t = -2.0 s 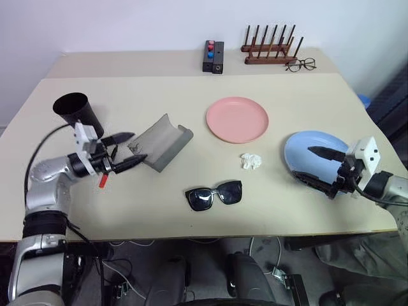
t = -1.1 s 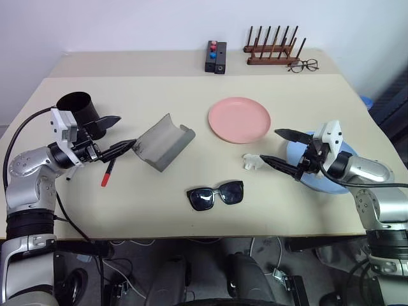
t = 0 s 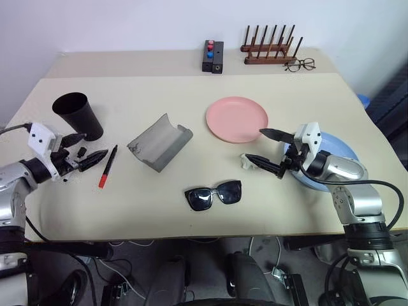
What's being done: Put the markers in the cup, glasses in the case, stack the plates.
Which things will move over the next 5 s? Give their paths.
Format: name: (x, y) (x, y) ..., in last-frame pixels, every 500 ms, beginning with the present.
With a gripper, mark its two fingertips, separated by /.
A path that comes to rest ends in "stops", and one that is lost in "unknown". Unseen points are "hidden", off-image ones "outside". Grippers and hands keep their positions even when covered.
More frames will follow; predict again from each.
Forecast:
white marker with black cap: (75, 164) (75, 164) (75, 164) (75, 168) (59, 185) (58, 187) (58, 189) (58, 190) (81, 155) (71, 73) (61, 68)
left gripper: (87, 135)/(108, 150) (55, 131)/(84, 135) (78, 153)/(96, 154) (75, 157)/(85, 154) (68, 171)/(73, 171) (72, 173)/(76, 174) (76, 175)/(79, 176) (78, 175)/(80, 177) (93, 140)/(95, 142) (72, 55)/(76, 58) (55, 49)/(61, 52)
right gripper: (259, 130)/(245, 154) (257, 131)/(244, 156) (262, 135)/(247, 159) (252, 132)/(243, 163) (250, 135)/(240, 165) (247, 139)/(238, 171) (244, 143)/(236, 177) (240, 146)/(235, 182) (241, 147)/(235, 182) (242, 144)/(236, 178) (244, 140)/(237, 173)

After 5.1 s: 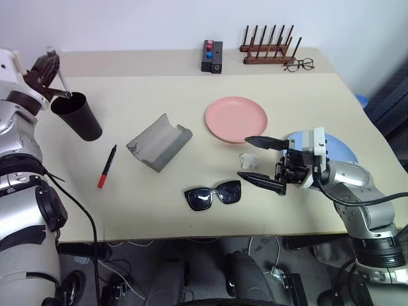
white marker with black cap: (59, 71) (85, 117) hidden hidden hidden (85, 117) (85, 117) (85, 117) (85, 117) hidden (85, 117)
black marker with red cap: (108, 166) (108, 166) (108, 166) (108, 166) (108, 166) (106, 166) (98, 165) (91, 163) (91, 122) (78, 63) (48, 61)
left gripper: (52, 53)/(58, 55) (38, 57)/(73, 62) (91, 88)/(116, 102) (94, 113)/(121, 133) (102, 141)/(125, 153) (103, 157)/(120, 162) (98, 158)/(108, 163) (92, 160)/(96, 163) (91, 120)/(94, 124) (77, 62)/(82, 65) (47, 61)/(53, 63)
right gripper: (245, 139)/(237, 172) (247, 135)/(238, 168) (254, 118)/(242, 149) (254, 124)/(242, 154) (254, 124)/(242, 154) (253, 124)/(241, 154) (252, 125)/(241, 155) (252, 125)/(240, 155) (250, 126)/(239, 156) (253, 117)/(240, 147) (259, 105)/(244, 134)

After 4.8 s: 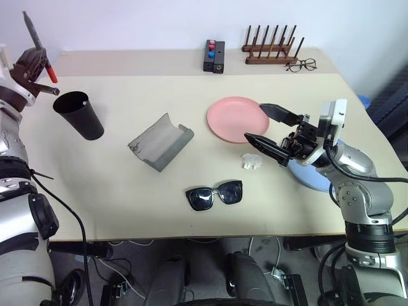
black marker with red cap: (40, 48) (60, 82) hidden hidden hidden hidden hidden hidden hidden hidden hidden
left gripper: (40, 48)/(45, 50) (59, 81)/(64, 83) (46, 82)/(78, 84) (109, 89)/(129, 99) (152, 119)/(170, 128) (172, 139)/(186, 145) (175, 143)/(182, 147) (164, 151)/(167, 154) (159, 160)/(161, 164) (165, 161)/(167, 165) (171, 152)/(169, 169)
right gripper: (259, 105)/(244, 134) (258, 106)/(244, 135) (258, 108)/(243, 136) (265, 111)/(250, 137) (267, 113)/(252, 139) (268, 113)/(252, 139) (267, 113)/(251, 139) (264, 113)/(249, 139) (261, 122)/(247, 149) (260, 128)/(248, 157) (260, 128)/(249, 157)

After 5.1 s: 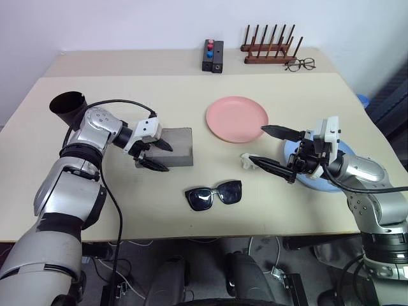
black sunglasses: (214, 195) (214, 195) (214, 195) (214, 194) (213, 189) (214, 180) (216, 164) (188, 126) (152, 126) (152, 137) (157, 148)
left gripper: (173, 150)/(170, 170) (164, 150)/(165, 173) (156, 150)/(160, 177) (149, 149)/(157, 178) (151, 151)/(159, 180) (150, 151)/(159, 180) (148, 148)/(158, 176) (134, 138)/(146, 165) (103, 138)/(121, 160) (104, 138)/(123, 160) (107, 137)/(125, 160)
right gripper: (261, 128)/(249, 157) (240, 140)/(232, 169) (220, 153)/(216, 181) (209, 169)/(207, 193) (211, 176)/(209, 186) (213, 174)/(211, 178) (216, 160)/(214, 164) (189, 123)/(187, 128) (154, 123)/(152, 128) (152, 135)/(150, 139) (158, 146)/(156, 150)

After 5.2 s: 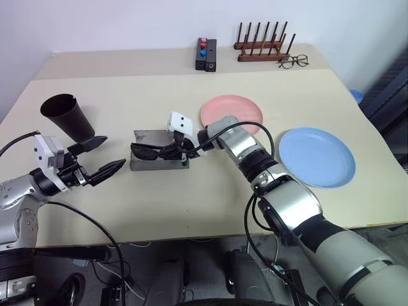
gray glasses case: (160, 150) (162, 154) (162, 155) (164, 156) (164, 156) (165, 156) (163, 163) (158, 173) stops
black sunglasses: (159, 152) (161, 156) (162, 158) (164, 159) (164, 159) (165, 159) (165, 161) hidden hidden hidden hidden
left gripper: (108, 137)/(126, 159) (110, 136)/(128, 158) (111, 134)/(129, 156) (120, 131)/(137, 151) (141, 131)/(151, 143) (162, 130)/(166, 136) (167, 142)/(169, 145) (156, 164)/(158, 168) (163, 181)/(165, 185) (173, 158)/(177, 170) (179, 112)/(185, 138)
right gripper: (161, 151)/(159, 155) (160, 144)/(159, 155) (156, 135)/(156, 154) (174, 117)/(168, 142) (205, 120)/(195, 145) (236, 124)/(222, 148) (246, 123)/(231, 147) (245, 120)/(231, 146) (246, 122)/(232, 147) (266, 123)/(250, 146) (299, 139)/(281, 159)

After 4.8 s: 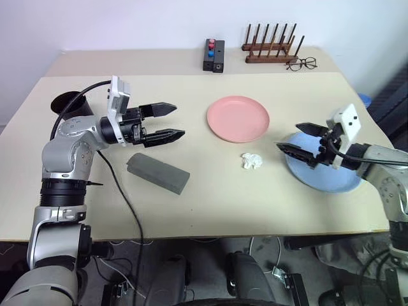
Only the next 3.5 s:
blue plate: (322, 161) (322, 161) (289, 141) (256, 121) (237, 117) (243, 118) (239, 118) (237, 118)
crumpled white tissue: (251, 161) (251, 161) (251, 161) (251, 161) (251, 161) (254, 161) (253, 146) (259, 95)
left gripper: (177, 107)/(185, 132) (182, 120)/(184, 146) (167, 116)/(174, 140) (151, 111)/(164, 134) (141, 109)/(157, 132) (144, 112)/(158, 136) (150, 113)/(162, 137) (147, 109)/(161, 132)
right gripper: (295, 125)/(276, 144) (306, 161)/(288, 181) (276, 146)/(264, 161) (246, 131)/(241, 141) (235, 125)/(229, 139) (262, 128)/(248, 145) (254, 143)/(245, 152) (256, 98)/(253, 101)

